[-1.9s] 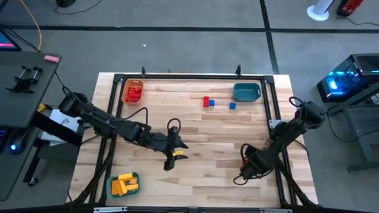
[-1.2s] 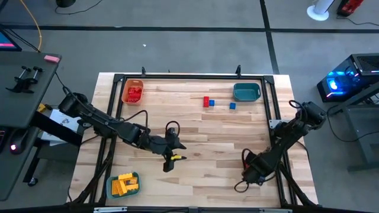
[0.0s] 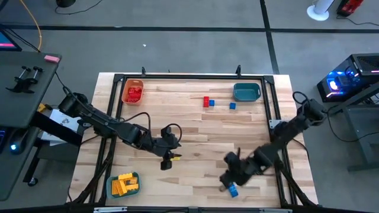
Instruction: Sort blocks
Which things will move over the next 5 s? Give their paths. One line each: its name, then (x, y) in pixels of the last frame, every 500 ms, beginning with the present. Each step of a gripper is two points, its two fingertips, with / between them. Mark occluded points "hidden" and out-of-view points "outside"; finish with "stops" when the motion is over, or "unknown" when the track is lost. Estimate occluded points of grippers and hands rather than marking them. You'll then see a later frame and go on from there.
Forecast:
long blue brick: (233, 190) (233, 190) hidden hidden hidden hidden (203, 159) (196, 151) (194, 152) (190, 134) (187, 117)
robot's left gripper: (181, 146)/(182, 155) (181, 145)/(182, 153) (182, 143)/(183, 151) (182, 143)/(183, 151) (182, 143)/(183, 151) (196, 143)/(194, 153) (198, 148)/(195, 152) (198, 151)/(195, 156) (198, 155)/(197, 157) (188, 142)/(187, 143) (182, 118)/(182, 120)
robot's right gripper: (224, 178)/(224, 178) (222, 197)/(222, 197) (235, 189)/(236, 189) (233, 195)/(240, 191) (232, 194)/(239, 191) (230, 188)/(230, 188) (207, 159)/(207, 159) (198, 153)/(198, 153) (197, 156)/(197, 156) (195, 149)/(196, 144) (222, 130)/(225, 125)

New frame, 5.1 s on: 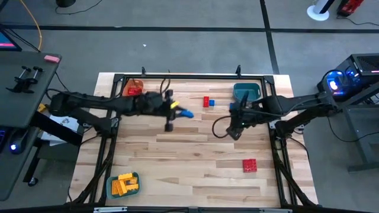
long blue brick: (187, 114) (205, 96) (223, 78) (214, 67) (223, 90) (223, 89) (222, 80) (230, 82) (238, 93) hidden hidden
teal bin: (246, 92) (246, 92) (246, 92) (246, 92) (243, 92) (235, 92) stops
robot's left gripper: (186, 112)/(186, 114) (221, 91)/(221, 93) (222, 76)/(223, 78) (214, 67)/(214, 68) (222, 89)/(222, 91) (223, 90)/(222, 91) (221, 78)/(222, 79) (227, 79)/(228, 82) (221, 81)/(221, 88) (196, 67)/(197, 72) (185, 66)/(187, 71)
robot's right gripper: (230, 126)/(234, 121) (231, 115)/(235, 113) (245, 92)/(249, 92) (243, 89)/(243, 89) (234, 90)/(234, 90) (227, 86)/(227, 86) (253, 65)/(253, 65) (248, 70)/(248, 70) (241, 76)/(241, 76) (238, 102)/(242, 99) (235, 103)/(243, 104)

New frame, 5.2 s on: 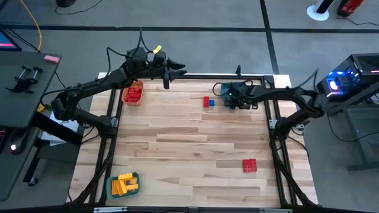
small blue brick: (233, 106) hidden hidden hidden (228, 95) stops
small blue brick: (212, 103) (212, 103) (212, 103) (212, 103) (212, 103) (212, 103) (212, 103) (212, 92) hidden hidden (232, 91)
robot's left gripper: (185, 66)/(186, 71) (185, 68)/(186, 73) (183, 61)/(184, 66) (183, 62)/(184, 67) (183, 62)/(184, 67) (183, 63)/(184, 67) (183, 63)/(184, 68) (183, 63)/(184, 68) (183, 64)/(184, 69) (184, 66)/(186, 71) (199, 86)/(204, 88)
robot's right gripper: (233, 105)/(240, 106) (233, 107)/(236, 107) (235, 84)/(235, 84) (232, 84)/(235, 84) (216, 82)/(222, 78) (213, 103)/(214, 96) (211, 105)/(211, 101) (213, 91)/(213, 91) (234, 82)/(234, 81) (232, 87)/(237, 84) (238, 78)/(244, 76)

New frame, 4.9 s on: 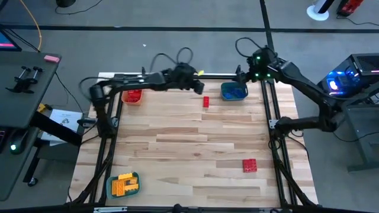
red brick: (206, 102) (206, 102) (206, 102) hidden hidden hidden (184, 117) (184, 117) hidden hidden hidden
robot's left gripper: (199, 82)/(203, 84) (203, 95)/(208, 96) (208, 99)/(211, 101) (212, 99)/(212, 99) (209, 101)/(209, 101) (195, 111)/(195, 111) (184, 105)/(184, 105) (183, 112)/(183, 112) (194, 117)/(194, 117) (187, 119)/(187, 119) (171, 121)/(171, 121)
robot's right gripper: (236, 78)/(242, 77) (237, 80)/(244, 78) (235, 81)/(241, 79) (235, 81)/(241, 79) (234, 82)/(240, 80) (233, 83)/(238, 81) (231, 81)/(237, 78) (231, 81)/(237, 78) (229, 81)/(235, 78) stops

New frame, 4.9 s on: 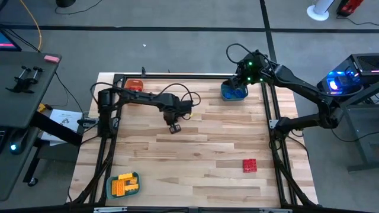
red brick: hidden (176, 116) (176, 116) (176, 116) hidden hidden (137, 92) stops
robot's left gripper: (171, 122)/(171, 122) (169, 123)/(169, 123) (179, 113)/(180, 116) (178, 108)/(182, 117) (176, 112)/(179, 121) (168, 104)/(170, 107) (133, 81)/(137, 81) (125, 80)/(135, 81) (171, 88)/(178, 92) (190, 105)/(194, 110) (189, 96)/(193, 99)
robot's right gripper: (227, 82)/(233, 79) (227, 83)/(232, 80) (227, 83)/(232, 80) (227, 83)/(232, 80) (227, 83)/(232, 80) (227, 82)/(232, 80) (227, 82)/(232, 79) (227, 82)/(232, 80) (231, 105)/(235, 102) (250, 161)/(250, 161) (251, 167)/(251, 167)

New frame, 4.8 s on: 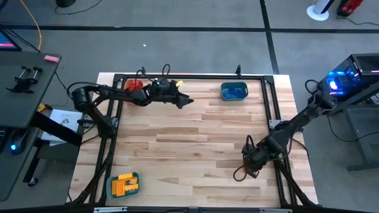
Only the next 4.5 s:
red brick: (246, 166) (234, 156) (222, 146) (210, 136) (210, 136) (210, 136) (204, 135) (181, 122) (143, 101) (135, 95)
robot's left gripper: (189, 97)/(193, 101) (189, 97)/(193, 100) (191, 107)/(193, 110) (197, 111)/(196, 119) (212, 119)/(208, 129) (215, 137)/(210, 145) (210, 134)/(208, 141) (188, 116)/(188, 119) (140, 86)/(143, 87) (126, 85)/(135, 86)
robot's right gripper: (255, 167)/(255, 167) (246, 164)/(246, 164) (218, 144)/(218, 144) (213, 131)/(213, 131) (234, 119)/(234, 119) (233, 117)/(233, 117) (232, 118)/(232, 118) (230, 107)/(230, 107) (228, 96)/(228, 96) (226, 99)/(226, 99)

